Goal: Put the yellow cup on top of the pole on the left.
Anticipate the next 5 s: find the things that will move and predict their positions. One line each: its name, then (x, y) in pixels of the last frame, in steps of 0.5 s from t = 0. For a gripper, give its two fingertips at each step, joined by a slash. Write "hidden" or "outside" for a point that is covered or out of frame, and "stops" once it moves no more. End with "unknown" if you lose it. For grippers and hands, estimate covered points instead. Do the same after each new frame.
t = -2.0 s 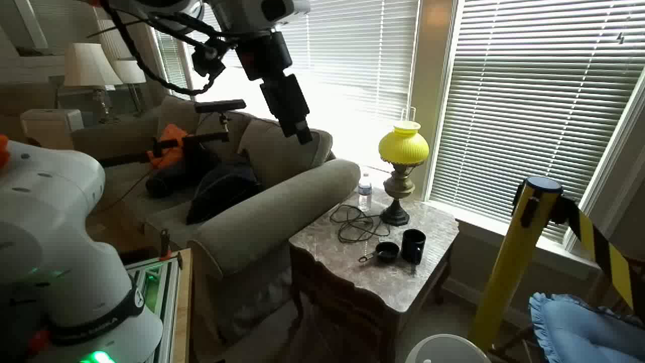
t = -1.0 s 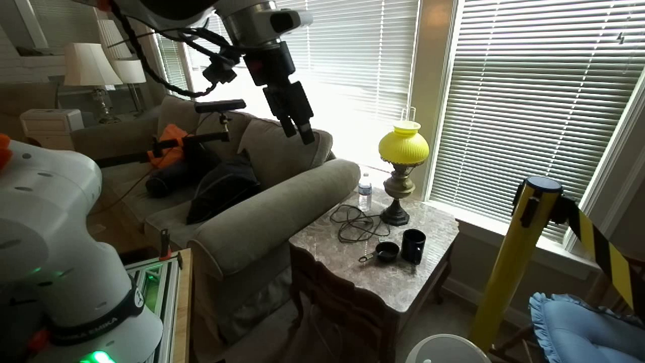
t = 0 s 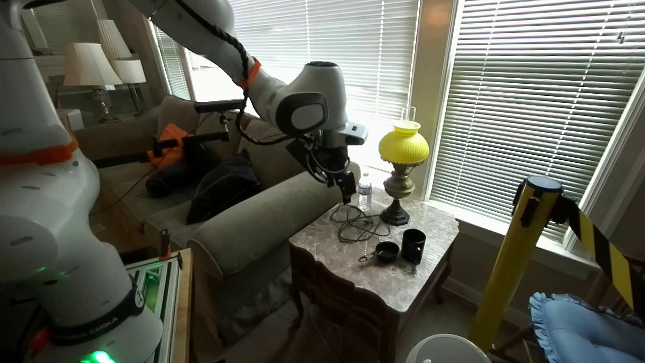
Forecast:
gripper: (347, 203)/(331, 188) (356, 222)/(341, 206) (357, 224)/(343, 208) (370, 240)/(355, 224) (371, 245)/(356, 230) (371, 252)/(357, 237) (372, 261)/(358, 246) (373, 265)/(359, 251) (376, 265)/(364, 254) (374, 255)/(370, 252) (376, 250)/(372, 247)

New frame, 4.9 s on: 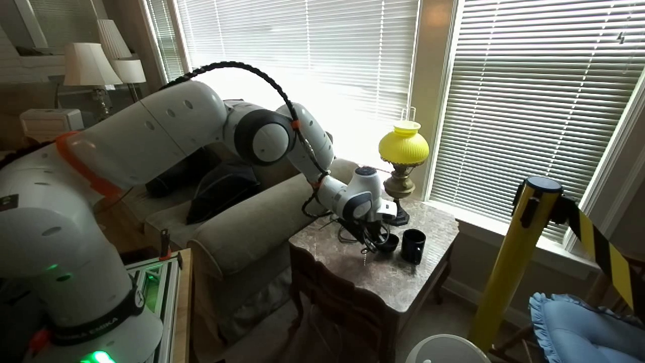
black measuring cup: (383, 245) (382, 237) (381, 230) (389, 222) (409, 205) (439, 185) (472, 164) (495, 162) (515, 163) (530, 162) (535, 169)
gripper: (376, 251)/(372, 248) (373, 242)/(369, 239) (372, 235)/(368, 232) (377, 229)/(373, 225) (397, 213)/(393, 209) (422, 186)/(418, 182) (451, 168)/(448, 163) (488, 168)/(485, 163) (498, 170)/(495, 165) (504, 167)/(501, 162) (510, 175)/(506, 169)

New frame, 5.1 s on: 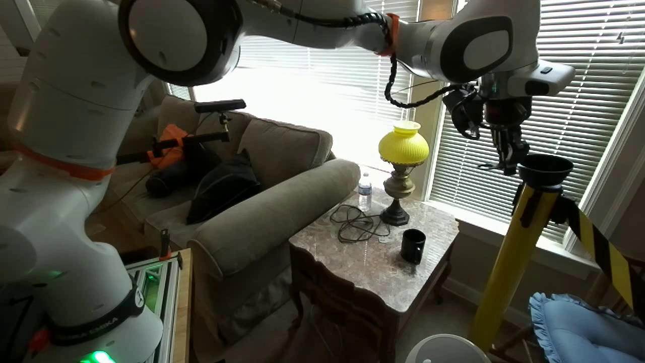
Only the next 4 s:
gripper: (511, 175)/(507, 170) (517, 173)/(512, 168) (516, 174)/(511, 169) (517, 176)/(513, 171) (523, 176)/(511, 162) (531, 148)/(511, 131) (490, 125)/(467, 115) (433, 136)/(406, 127) (416, 147)/(383, 140)

